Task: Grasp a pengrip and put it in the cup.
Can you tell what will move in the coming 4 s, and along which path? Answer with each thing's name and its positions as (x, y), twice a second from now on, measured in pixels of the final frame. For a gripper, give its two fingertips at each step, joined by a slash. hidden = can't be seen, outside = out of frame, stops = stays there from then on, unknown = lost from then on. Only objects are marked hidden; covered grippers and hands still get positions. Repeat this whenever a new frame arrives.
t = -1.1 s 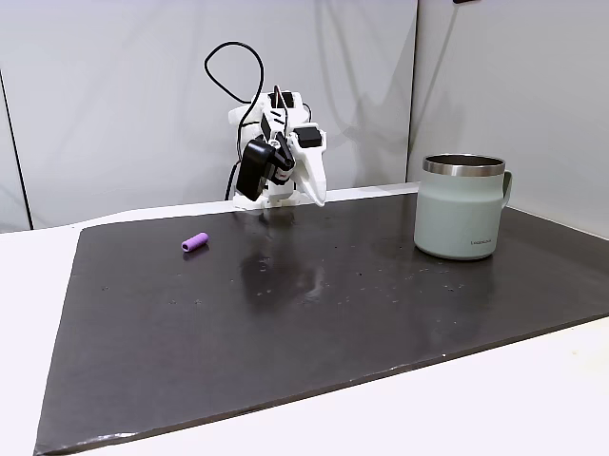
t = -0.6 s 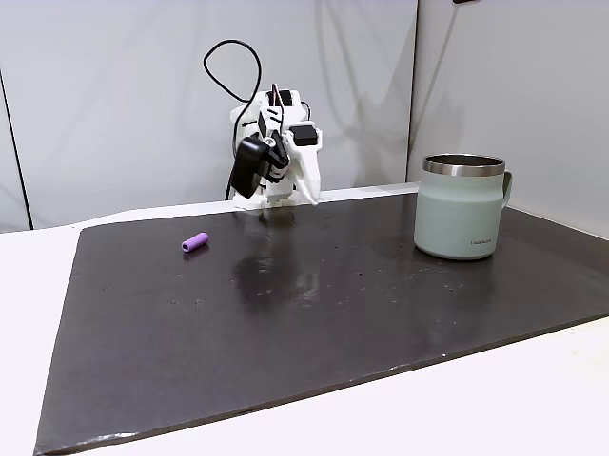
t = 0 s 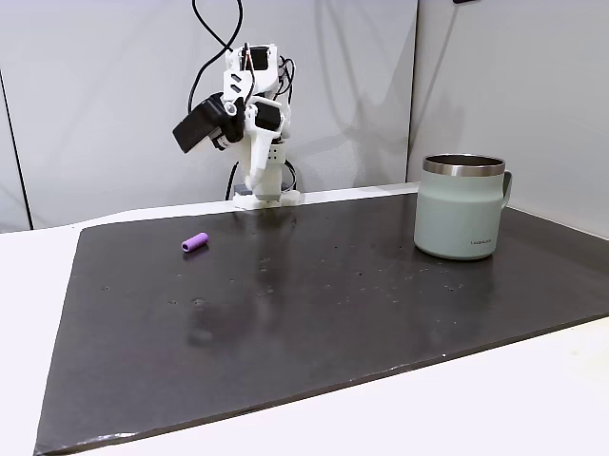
purple pen grip: (195, 242) (195, 242) (195, 242) (195, 242) (199, 231) (246, 196) (321, 165) (378, 154) (435, 142)
white robot gripper: (247, 188)/(251, 189) (210, 209)/(215, 209) (181, 228)/(190, 229) (185, 243)/(207, 250) (193, 231)/(202, 235) (239, 197)/(248, 200) (314, 166)/(324, 169) (371, 154)/(381, 156) (427, 143)/(439, 144)

